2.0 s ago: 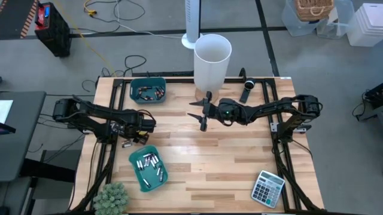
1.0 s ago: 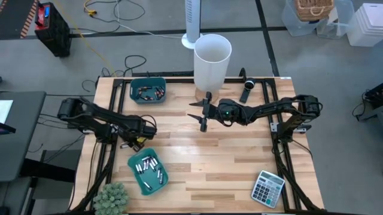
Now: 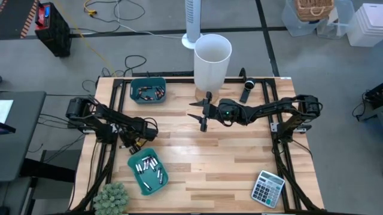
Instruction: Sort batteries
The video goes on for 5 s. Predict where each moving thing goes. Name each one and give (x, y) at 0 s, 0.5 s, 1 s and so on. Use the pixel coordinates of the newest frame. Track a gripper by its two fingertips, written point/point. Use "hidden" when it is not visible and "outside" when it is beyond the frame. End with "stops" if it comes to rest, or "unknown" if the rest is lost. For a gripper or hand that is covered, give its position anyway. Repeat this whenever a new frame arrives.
robot's left gripper: (122, 139)/(124, 143) (122, 139)/(122, 140) (129, 132)/(129, 133) (142, 106)/(143, 107) (146, 82)/(147, 83) (144, 81)/(150, 85) (137, 111)/(143, 117) (129, 135)/(131, 141) (121, 143)/(123, 149) stops

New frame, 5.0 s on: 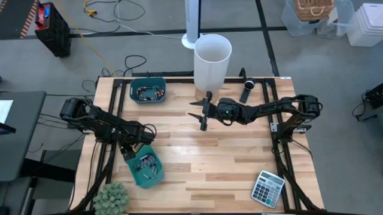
robot's left gripper: (121, 145)/(123, 151) (122, 147)/(123, 149) (123, 146)/(123, 147) (125, 145)/(125, 146) (129, 136)/(130, 138) (150, 125)/(150, 126) (162, 151)/(162, 153) (138, 164)/(138, 166) (140, 155)/(143, 162) (157, 133)/(158, 136) (171, 137)/(171, 137)
robot's right gripper: (188, 114)/(190, 104) (188, 114)/(190, 104) (188, 114)/(190, 104) (188, 114)/(190, 104) (188, 114)/(190, 104) (188, 114)/(190, 104) (188, 114)/(190, 104) (188, 114)/(190, 104) (188, 115)/(190, 105) (201, 109)/(201, 108) (223, 109)/(223, 109)

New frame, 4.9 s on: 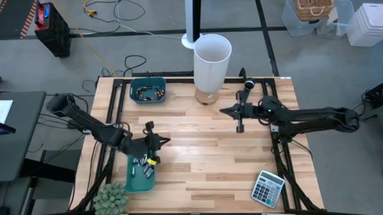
robot's left gripper: (170, 140)/(170, 140) (165, 124)/(165, 124) (156, 120)/(156, 120) (150, 119)/(150, 119) (147, 119)/(147, 119) (149, 126)/(149, 126) stops
robot's right gripper: (219, 111)/(219, 111) (233, 112)/(233, 112) (237, 120)/(237, 119) stops

